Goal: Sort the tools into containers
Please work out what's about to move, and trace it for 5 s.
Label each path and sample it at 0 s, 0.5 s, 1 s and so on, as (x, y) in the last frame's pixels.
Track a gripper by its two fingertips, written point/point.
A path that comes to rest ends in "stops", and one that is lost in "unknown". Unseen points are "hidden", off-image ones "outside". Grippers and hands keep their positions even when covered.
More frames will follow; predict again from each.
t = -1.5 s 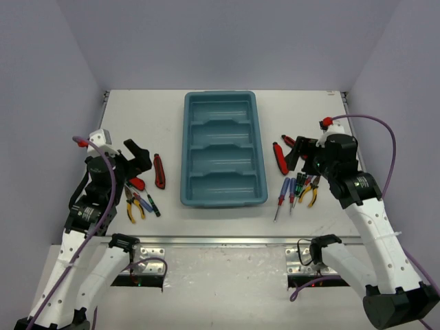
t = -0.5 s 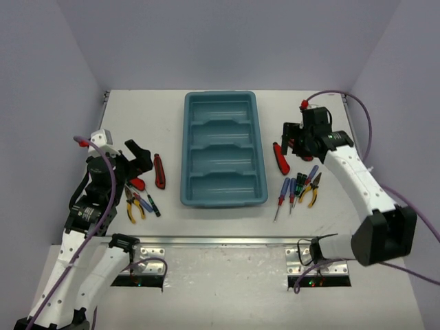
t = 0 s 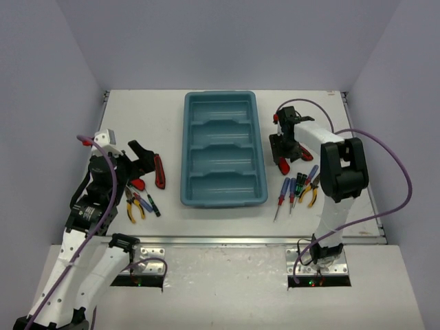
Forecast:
red utility knife: (282, 159) (267, 135) (251, 111) (228, 90) (222, 98) (223, 114) stops
red and black utility knife: (298, 148) (298, 148) (298, 148) (298, 148) (298, 148) (298, 148) (298, 148) (298, 148) (298, 148) (296, 148) (278, 120)
robot's left gripper: (127, 160)/(152, 153) (130, 160)/(155, 154) (130, 160)/(155, 154) (130, 160)/(155, 154) (131, 161)/(156, 155) (131, 161)/(156, 155) (130, 160)/(155, 155) (136, 161)/(161, 156) stops
robot's right gripper: (277, 163)/(290, 162) (280, 164)/(287, 163) (271, 119)/(278, 116) (237, 98)/(240, 91) (229, 101)/(231, 94) (229, 106)/(232, 89) (233, 90)/(244, 69) (297, 111)/(319, 105) (294, 149)/(313, 144) (294, 150)/(299, 148) (286, 127)/(290, 124)

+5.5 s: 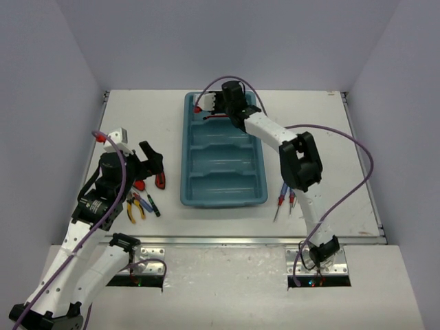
red and black utility knife: (159, 172) (159, 172) (159, 172) (159, 172) (159, 172) (159, 171) (177, 105) hidden hidden (234, 110) (234, 110)
robot's left gripper: (135, 161)/(160, 156) (135, 161)/(160, 156) (138, 161)/(163, 155) (143, 162)/(165, 154) (154, 172)/(165, 168) (155, 172)/(161, 170) (174, 93)/(180, 93) (220, 83)/(224, 87) (230, 87)/(232, 92) (222, 83)/(233, 102) (157, 65)/(185, 60)
robot's right gripper: (222, 97)/(222, 92) (220, 109)/(220, 99) (225, 89)/(238, 69) (259, 129)/(284, 118) (258, 150)/(280, 140) (257, 149)/(280, 139) (261, 147)/(284, 138) (269, 148)/(293, 143) (270, 152)/(293, 148) (270, 153)/(294, 148) (266, 153)/(290, 149)

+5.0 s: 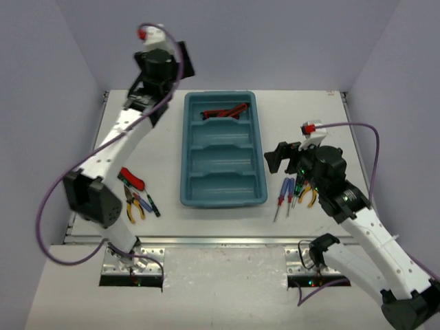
red utility knife: (131, 178) (131, 178) (131, 178) (131, 178) (131, 178) (131, 177) (136, 174) (136, 175) (136, 175) (137, 171) (162, 111)
robot's left gripper: (157, 65)/(184, 61) (119, 166)/(137, 149) (122, 179)/(134, 165) (126, 180)/(133, 171) (127, 179)/(131, 174) (128, 178)/(131, 175) (127, 163)/(127, 163) (128, 172)/(140, 157) (132, 183)/(142, 170) (135, 176)/(138, 172) (157, 109)/(161, 104)
robot's right gripper: (266, 153)/(290, 149) (262, 159)/(284, 154) (262, 160)/(284, 155) (262, 162)/(284, 156) (262, 162)/(284, 157) (262, 162)/(284, 156) (262, 161)/(284, 156) (262, 161)/(284, 156) (262, 161)/(284, 156) (262, 162)/(284, 157) (268, 159)/(291, 155)

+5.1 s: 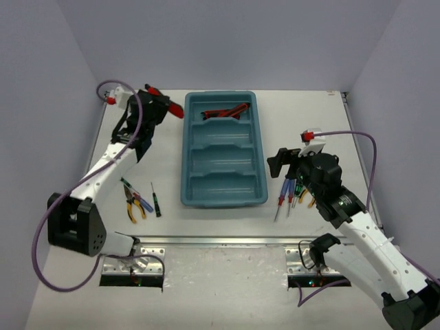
red utility knife: (166, 102) (225, 96) (224, 101) stops
blue and red screwdriver: (282, 197) (282, 197) (282, 197) (282, 197) (282, 197) (282, 197) (282, 197) (282, 197) (280, 197) (268, 171) (251, 128)
robot's left gripper: (164, 104)/(167, 99) (223, 95)/(225, 90) (222, 95)/(225, 84) (216, 96)/(223, 77) (173, 100)/(191, 83) (136, 167)/(162, 157) (139, 171)/(165, 165) stops
robot's right gripper: (269, 158)/(292, 155) (278, 156)/(302, 155) (278, 155)/(302, 155) (277, 155)/(302, 155) (274, 158)/(298, 158) (280, 161)/(302, 163) (283, 183)/(293, 185) (278, 187)/(287, 189) (277, 192)/(284, 193) (281, 182)/(285, 183) (259, 122)/(262, 120)

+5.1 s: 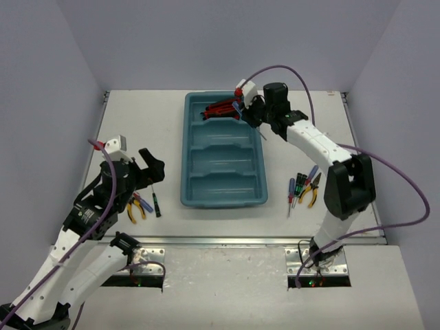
blue and red screwdriver: (247, 119) (229, 129) (215, 139) stops
blue and red screwdriver: (291, 195) (291, 195) (291, 195) (291, 195) (291, 195) (290, 195) (289, 191) (270, 165) (224, 119) (227, 132) (228, 140)
robot's right gripper: (243, 116)/(245, 113) (219, 128)/(219, 124) (221, 116)/(226, 104) (279, 153)/(301, 153) (285, 180)/(295, 181) (285, 184)/(293, 186) (285, 185)/(287, 186) (279, 142)/(281, 142) (215, 117)/(216, 114) (214, 127)/(218, 113) (305, 131)/(327, 137)

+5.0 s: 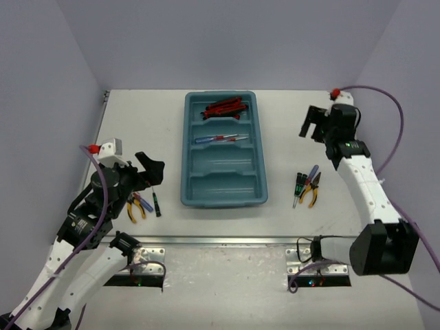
blue and red screwdriver: (308, 181) (308, 181) (308, 181) (309, 181) (310, 165) (267, 125) (235, 117) (227, 129) (219, 141) stops
robot's left gripper: (138, 166)/(163, 163) (137, 167)/(162, 164) (137, 166)/(162, 164) (138, 166)/(163, 164) (139, 166)/(164, 164) (141, 166)/(166, 164) (143, 167)/(168, 164) (144, 172)/(169, 165) (136, 193)/(153, 178) (138, 198)/(145, 190) (141, 199)/(145, 195)
robot's right gripper: (301, 127)/(324, 132) (312, 161)/(320, 166) (312, 165)/(318, 169) (313, 169)/(316, 170) (319, 158)/(322, 159) (247, 94)/(250, 93) (215, 124)/(216, 115) (230, 125)/(247, 110) (260, 160)/(282, 156) (272, 157)/(295, 156) (271, 159)/(294, 158)

